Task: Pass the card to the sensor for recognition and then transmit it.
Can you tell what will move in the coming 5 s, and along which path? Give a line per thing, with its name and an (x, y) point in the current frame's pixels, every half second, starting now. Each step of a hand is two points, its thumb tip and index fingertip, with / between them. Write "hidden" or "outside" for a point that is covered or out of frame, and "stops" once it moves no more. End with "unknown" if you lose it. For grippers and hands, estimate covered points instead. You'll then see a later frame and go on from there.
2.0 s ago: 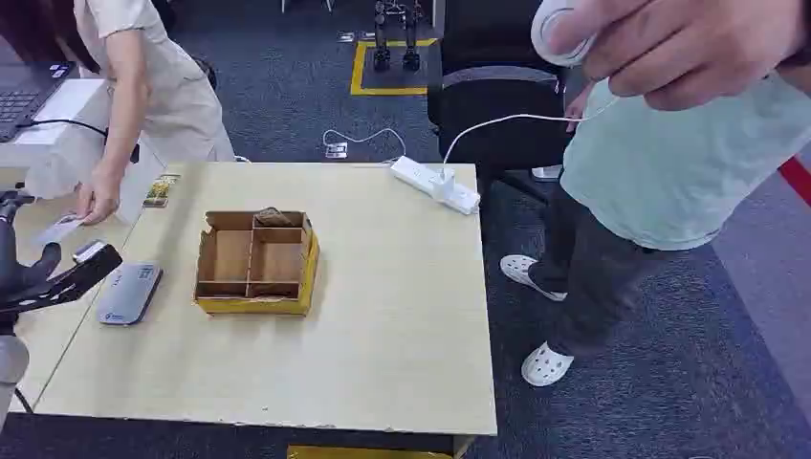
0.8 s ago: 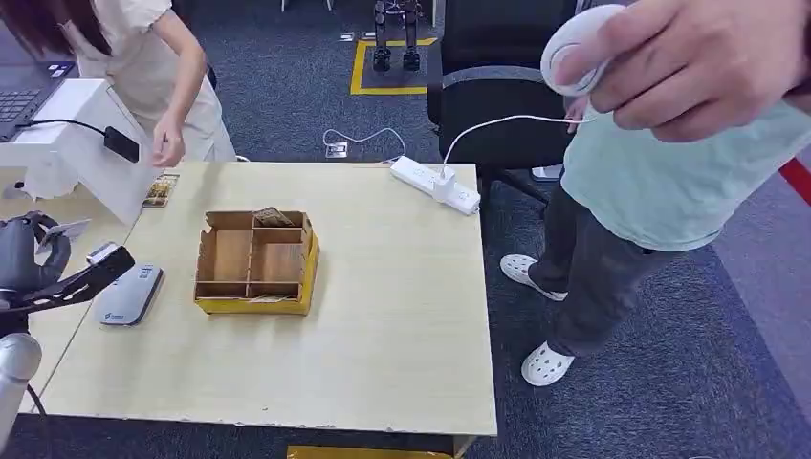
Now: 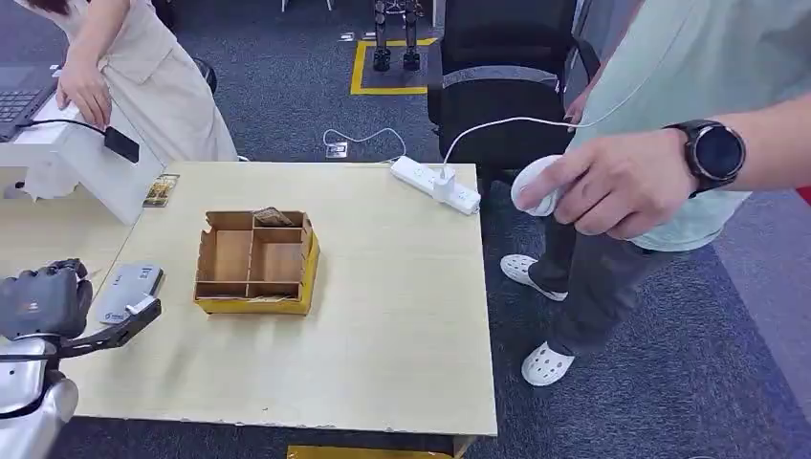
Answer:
white card: (82, 275) (106, 302) (113, 309) (110, 316) (122, 320) (124, 264) (92, 179) (84, 125) (79, 93) (64, 93) (70, 95)
grey card reader: (129, 293) (129, 293) (129, 293) (130, 293) (146, 271) stops
five-fingered robot hand: (85, 282)/(81, 269) (113, 308)/(108, 294) (114, 314)/(109, 301) (115, 326)/(110, 312) (132, 328)/(128, 314) (127, 270)/(111, 264) (91, 191)/(76, 183) (85, 150)/(54, 132) (108, 160)/(70, 106) (125, 217)/(128, 136) (127, 282)/(159, 203)
human hand on the left: (61, 106)/(91, 123) (60, 110)/(90, 124) (60, 110)/(90, 124) (62, 110)/(93, 124) (66, 112)/(96, 127) (65, 112)/(88, 125) (82, 121)/(83, 135) (81, 113)/(85, 126) (76, 85)/(83, 97) (65, 88)/(77, 94) (53, 103)/(68, 111)
human hand with wristwatch on the right: (554, 167)/(517, 203) (533, 174)/(495, 222) (522, 209)/(487, 250) (525, 212)/(490, 252) (514, 169)/(480, 210) (513, 28)/(488, 41) outside outside outside outside (646, 0)/(642, 6)

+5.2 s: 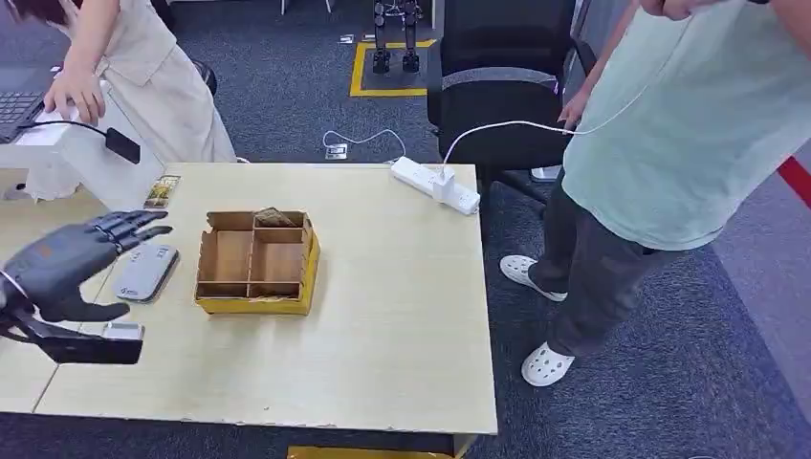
five-fingered robot hand: (128, 308)/(171, 229) (231, 337)/(262, 268) (263, 324)/(276, 252) (258, 312)/(261, 240) (261, 326)/(265, 256) (267, 341)/(273, 271) (271, 343)/(276, 272) (274, 339)/(277, 269) (269, 334)/(269, 267) (261, 326)/(257, 272) (253, 317)/(249, 294)
human hand with wristwatch on the right: (646, 0)/(642, 6) (616, 0)/(608, 8) (590, 0)/(571, 15) (582, 11)/(553, 40) (592, 18)/(560, 53) (592, 21)/(560, 54) (583, 33)/(551, 65) (572, 50)/(540, 82) (563, 63)/(531, 96) (556, 76)/(525, 109) (555, 85)/(524, 118)

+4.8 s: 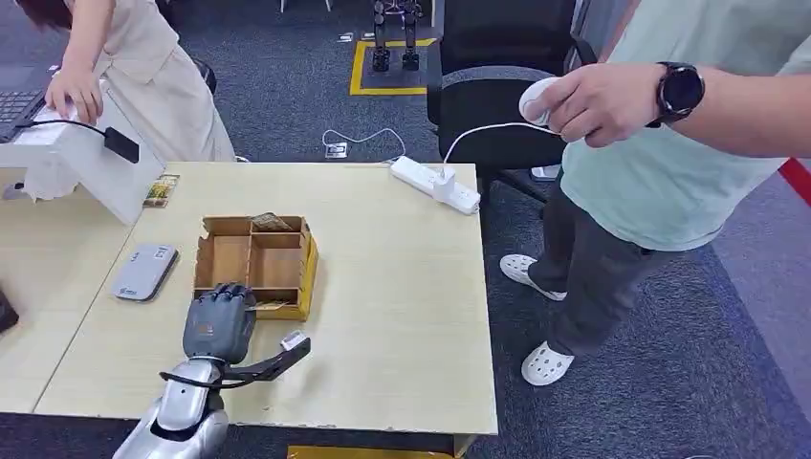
five-fingered robot hand: (252, 317)/(248, 293) (253, 318)/(251, 295) (255, 308)/(250, 269) (257, 307)/(248, 255) (250, 313)/(242, 257) (240, 320)/(236, 263) (232, 326)/(231, 267) (227, 325)/(227, 267) (221, 325)/(223, 266) stops
human hand with wristwatch on the right: (556, 82)/(526, 115) (554, 89)/(522, 122) (554, 89)/(521, 120) (559, 91)/(526, 124) (567, 84)/(534, 117) (576, 74)/(543, 109) (584, 66)/(551, 102) (586, 61)/(555, 98) (589, 56)/(558, 93) (596, 50)/(565, 88) (613, 41)/(581, 81)

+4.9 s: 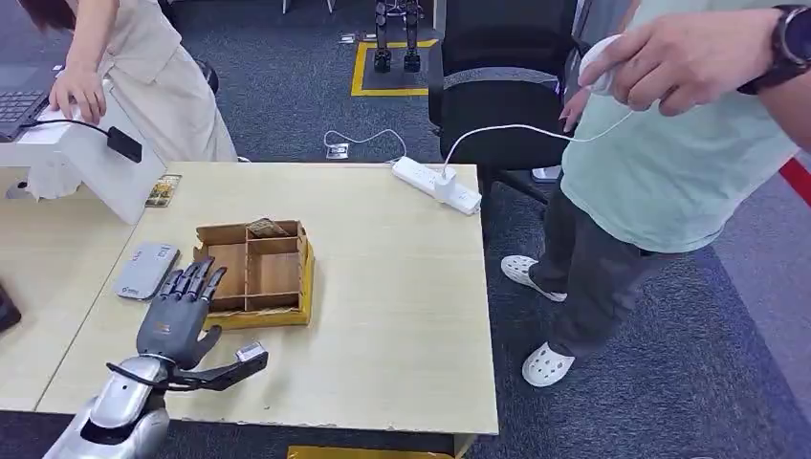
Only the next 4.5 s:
yellow divided cardboard box: (252, 274) (252, 274) (252, 274) (251, 278) (245, 289) (244, 283) stops
small brown packet: (221, 314) (221, 314) (221, 314) (218, 320) (212, 328) (177, 286) (116, 230) (62, 178) (61, 153) (75, 145)
five-fingered robot hand: (218, 327)/(224, 269) (210, 333)/(219, 274) (209, 339)/(219, 279) (208, 336)/(210, 309) (205, 332)/(207, 318) (172, 291)/(169, 277) (125, 242)/(121, 226) (78, 191)/(71, 176) (68, 162)/(61, 149) (76, 152)/(68, 139)
human hand on the left: (53, 105)/(68, 118) (53, 105)/(68, 118) (53, 105)/(68, 118) (53, 105)/(68, 118) (53, 105)/(68, 118) (52, 105)/(68, 118) (54, 90)/(68, 104) (82, 90)/(84, 109) (79, 107)/(84, 128) (57, 118)/(72, 138)

